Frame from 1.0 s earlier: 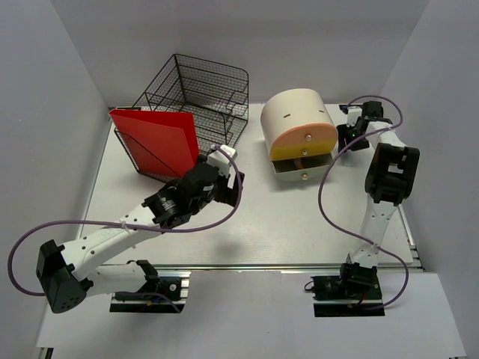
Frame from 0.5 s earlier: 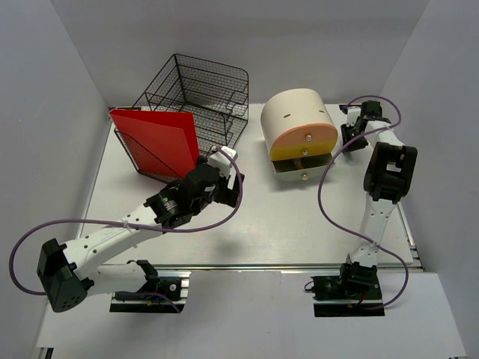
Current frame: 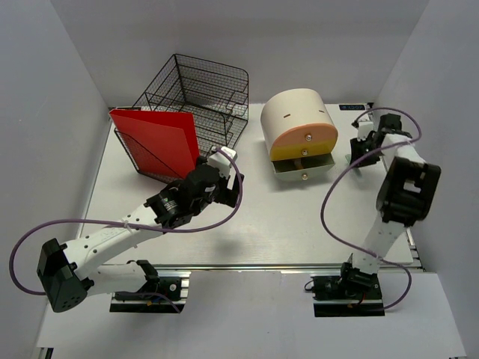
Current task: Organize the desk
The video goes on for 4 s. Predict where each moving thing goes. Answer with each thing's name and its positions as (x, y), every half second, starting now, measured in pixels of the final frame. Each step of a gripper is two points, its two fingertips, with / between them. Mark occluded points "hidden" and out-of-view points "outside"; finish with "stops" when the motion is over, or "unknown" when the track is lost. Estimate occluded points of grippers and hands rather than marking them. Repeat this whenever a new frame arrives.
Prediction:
small pale green item: (352, 165) (328, 167) hidden hidden hidden hidden hidden hidden hidden
grey-green drawer with brass knob: (302, 168) (302, 168) (302, 168) (302, 168) (302, 168) (302, 168) (301, 163) (299, 157) (299, 156)
robot's right gripper: (350, 166)/(355, 165) (332, 173)/(334, 168) (306, 170)/(306, 164) (300, 165)/(299, 159) (298, 166)/(298, 154) (294, 165)/(294, 165) (297, 178)/(297, 178) (297, 161)/(297, 161) (287, 178)/(288, 171)

